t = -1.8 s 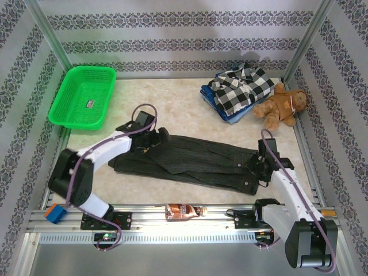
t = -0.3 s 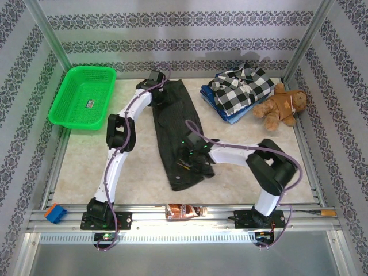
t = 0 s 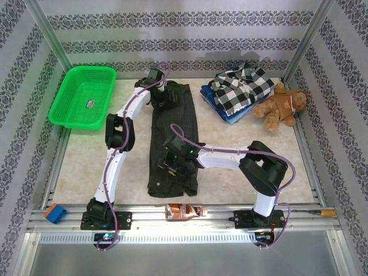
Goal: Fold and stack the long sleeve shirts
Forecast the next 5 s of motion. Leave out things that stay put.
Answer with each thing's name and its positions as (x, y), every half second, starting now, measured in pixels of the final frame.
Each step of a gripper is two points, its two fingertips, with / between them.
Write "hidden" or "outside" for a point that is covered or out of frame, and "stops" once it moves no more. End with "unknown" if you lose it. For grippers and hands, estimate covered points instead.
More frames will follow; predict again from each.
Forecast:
dark pinstriped long sleeve shirt: (173, 140) (173, 141) (173, 141) (173, 141) (174, 132) (174, 121) (175, 110) (175, 108) (175, 108) (175, 109) (171, 124)
robot's left gripper: (158, 95)/(169, 95) (126, 99)/(141, 96) (134, 176)/(145, 173) (145, 180)/(155, 178) (155, 179)/(155, 179) (154, 129)/(155, 129) (156, 108)/(156, 108) (142, 101)/(153, 89) (141, 110)/(153, 102) (152, 128)/(159, 123) (121, 120)/(131, 111)
robot's right gripper: (166, 157)/(174, 162) (188, 151)/(201, 156) (194, 178)/(207, 178) (193, 180)/(204, 180) (197, 178)/(197, 178) (190, 127)/(191, 127) (197, 106)/(197, 106) (190, 90)/(198, 96) (204, 90)/(213, 95) (192, 123)/(197, 124) (162, 148)/(166, 153)

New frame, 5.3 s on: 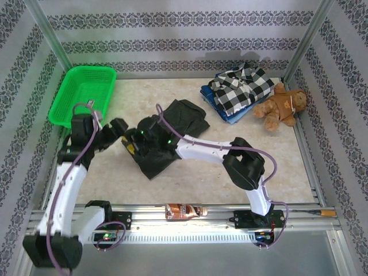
dark pinstriped long sleeve shirt: (165, 138) (165, 138) (165, 138) (150, 141) (132, 146) (140, 150) (145, 150) (146, 149) (150, 148) (156, 145) (213, 103)
robot's left gripper: (103, 129)/(117, 120) (118, 162)/(128, 152) (129, 157)/(135, 151) (118, 134)/(119, 133) (94, 123)/(94, 123) (136, 127)/(136, 127) (153, 124)/(169, 124) (117, 136)/(132, 129) (120, 151)/(133, 143) (113, 136)/(129, 126) (108, 110)/(124, 101)
robot's right gripper: (130, 128)/(133, 137) (165, 102)/(167, 103) (172, 127)/(174, 127) (165, 135)/(166, 135) (153, 142)/(156, 143) (202, 126)/(206, 129) (197, 135)/(208, 140) (167, 134)/(181, 135) (156, 136)/(169, 134) (169, 129)/(170, 128) (218, 99)/(218, 98)

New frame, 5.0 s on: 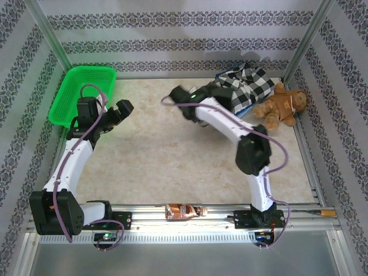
dark pinstriped long sleeve shirt: (213, 103) (189, 143) (189, 143) (189, 143) (174, 143) (172, 143) (170, 144) (168, 144) (171, 137) (199, 109) (224, 86)
robot's left gripper: (108, 110)/(125, 101) (113, 128)/(129, 118) (124, 130)/(136, 122) (161, 140)/(161, 139) (169, 114)/(169, 114) (169, 105)/(177, 106) (132, 84)/(148, 82) (121, 110)/(139, 107) (115, 111)/(134, 107) (124, 107)/(142, 102) (125, 101)/(143, 98)
robot's right gripper: (216, 100)/(217, 99) (174, 144)/(180, 136) (154, 134)/(171, 130) (213, 138)/(215, 138) (177, 152)/(179, 153) (151, 140)/(159, 151) (180, 117)/(199, 117) (189, 136)/(200, 132) (195, 120)/(195, 120) (226, 72)/(226, 72) (246, 68)/(247, 68)

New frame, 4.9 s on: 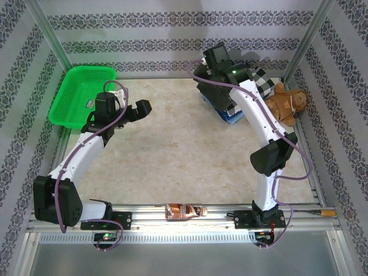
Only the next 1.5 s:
dark pinstriped long sleeve shirt: (221, 86) (233, 83) stops
robot's left gripper: (125, 102)/(144, 99) (117, 106)/(138, 106) (89, 134)/(111, 130) (86, 138)/(108, 135)
robot's right gripper: (240, 69)/(241, 68) (259, 65)/(274, 59) (259, 85)/(282, 86) (255, 136)/(276, 141)

